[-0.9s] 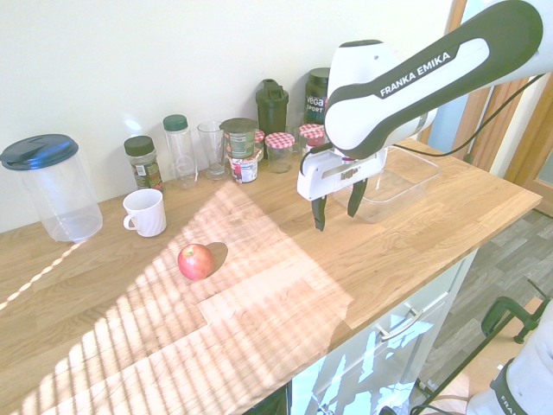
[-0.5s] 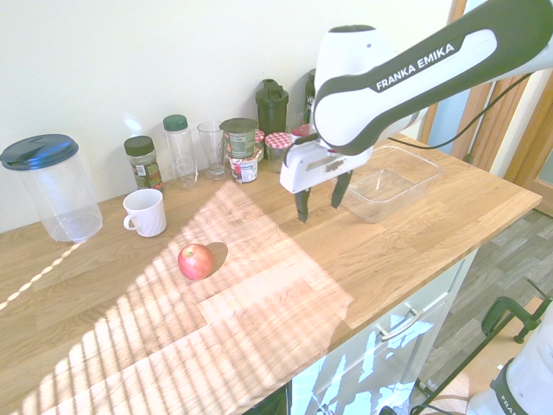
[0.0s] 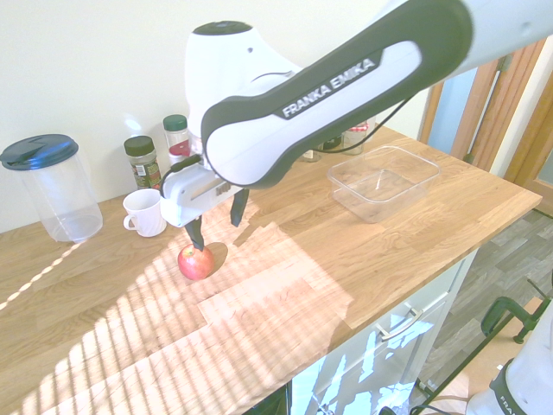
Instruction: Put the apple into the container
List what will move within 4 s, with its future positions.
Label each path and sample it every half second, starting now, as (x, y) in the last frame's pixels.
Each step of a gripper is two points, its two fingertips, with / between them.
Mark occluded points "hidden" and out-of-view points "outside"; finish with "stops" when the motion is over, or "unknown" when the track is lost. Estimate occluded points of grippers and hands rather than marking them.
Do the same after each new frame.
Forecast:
red apple: (196, 262) (196, 262) (196, 262) (214, 218) (238, 157) (338, 146) (387, 164) (386, 183) (378, 186)
robot gripper: (200, 250)/(235, 225) (176, 273)/(208, 246) (182, 280)/(210, 254) (202, 235)/(228, 216) (226, 172)/(253, 160) (326, 158)/(351, 149) (375, 174)/(400, 168) (374, 192)/(398, 186) (366, 193)/(392, 188)

